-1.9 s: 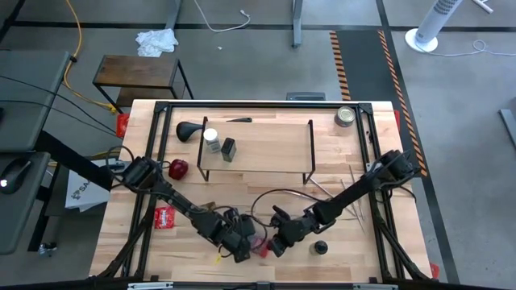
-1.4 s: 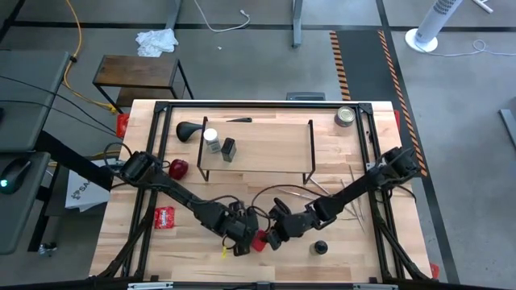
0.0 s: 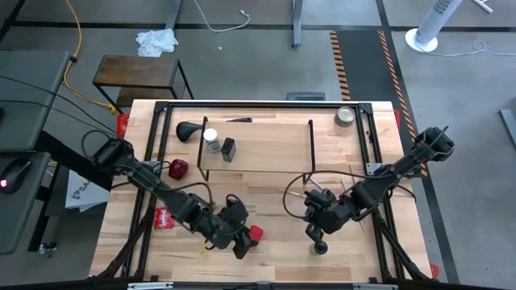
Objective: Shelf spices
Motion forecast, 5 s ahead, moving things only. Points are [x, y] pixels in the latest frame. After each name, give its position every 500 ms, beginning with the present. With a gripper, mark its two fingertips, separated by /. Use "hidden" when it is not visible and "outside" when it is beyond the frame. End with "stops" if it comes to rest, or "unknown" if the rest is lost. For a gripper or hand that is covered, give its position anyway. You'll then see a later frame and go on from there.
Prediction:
red-capped spice jar: [254, 234] [254, 236] hidden [256, 230] [254, 208] [252, 186] [249, 170] [244, 161] [240, 152] stops
robot's left gripper: [250, 231]/[257, 243] [245, 222]/[257, 230] [250, 226]/[263, 236] [249, 228]/[263, 237] [248, 229]/[262, 238] [256, 219]/[265, 226] [240, 147]/[250, 153] [235, 139]/[247, 144] [241, 129]/[256, 137] [240, 180]/[248, 197] [222, 188]/[231, 205]
robot's right gripper: [303, 219]/[303, 219] [305, 216]/[305, 216] [304, 212]/[304, 212] [304, 212]/[304, 212] [304, 212]/[304, 212] [304, 211]/[304, 211] [303, 210]/[303, 210] [303, 210]/[303, 210] [303, 210]/[303, 210] [308, 214]/[308, 214] [324, 253]/[321, 241]

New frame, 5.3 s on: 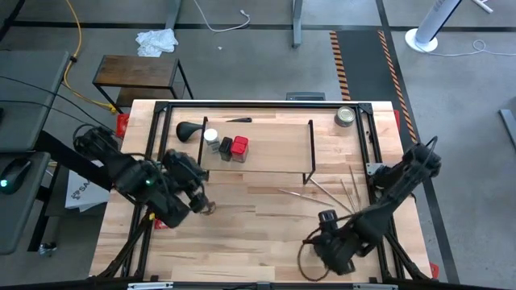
robot's left gripper: [207, 173]/[208, 174] [199, 167]/[199, 168] [199, 175]/[199, 175] [200, 174]/[200, 174] [198, 168]/[198, 168] [200, 169]/[200, 169] [200, 170]/[200, 170] [199, 170]/[199, 170] [200, 173]/[200, 173] [215, 203]/[215, 203] [206, 206]/[206, 206]
robot's right gripper: [328, 256]/[322, 238] [319, 256]/[319, 237] [316, 258]/[316, 240] [317, 246]/[317, 235] [275, 169]/[278, 157] [273, 155]/[276, 145] [266, 158]/[271, 141] [279, 149]/[282, 137] [276, 157]/[276, 157] [265, 151]/[265, 151] [277, 148]/[277, 148]

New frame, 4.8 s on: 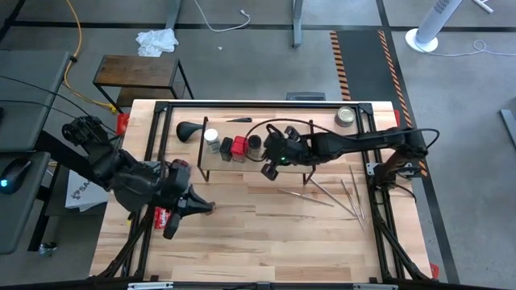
brown spice packet: [206, 208] [206, 208] hidden hidden hidden [267, 139] [273, 142] [274, 145] [271, 149] stops
robot's left gripper: [214, 209]/[214, 209] [209, 204]/[210, 212] [206, 201]/[210, 218] [198, 202]/[202, 216] [206, 209]/[206, 210] [252, 163]/[252, 163] [275, 144]/[275, 145] [271, 144]/[271, 144] [268, 141]/[272, 143] [259, 138]/[263, 145] [223, 180]/[223, 180]
robot's right gripper: [264, 151]/[264, 151] [301, 145]/[301, 145] [317, 153]/[317, 153] [317, 157]/[317, 157] [317, 157]/[317, 157] [327, 157]/[327, 157] [327, 157]/[327, 157] [327, 157]/[327, 157] [327, 157]/[327, 157] [324, 162]/[324, 162] [333, 179]/[333, 179]

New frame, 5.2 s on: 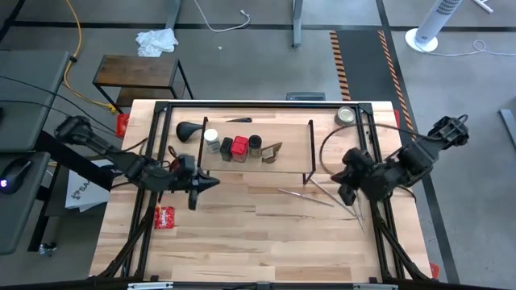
robot's left gripper: [220, 182]/[220, 182] [203, 195]/[203, 195] [203, 194]/[203, 194] [207, 181]/[207, 181] [209, 172]/[209, 172] [209, 172]/[209, 172] [209, 171]/[209, 171] [209, 171]/[209, 171] [209, 170]/[209, 170] [204, 164]/[204, 164] [204, 164]/[204, 164]
robot's right gripper: [332, 179]/[332, 179] [325, 165]/[325, 165] [335, 159]/[335, 159] [331, 166]/[331, 166] [314, 172]/[314, 172] [313, 164]/[313, 164] [318, 162]/[318, 162] [318, 161]/[318, 161] [326, 152]/[326, 152] [324, 161]/[324, 161] [324, 161]/[324, 161]

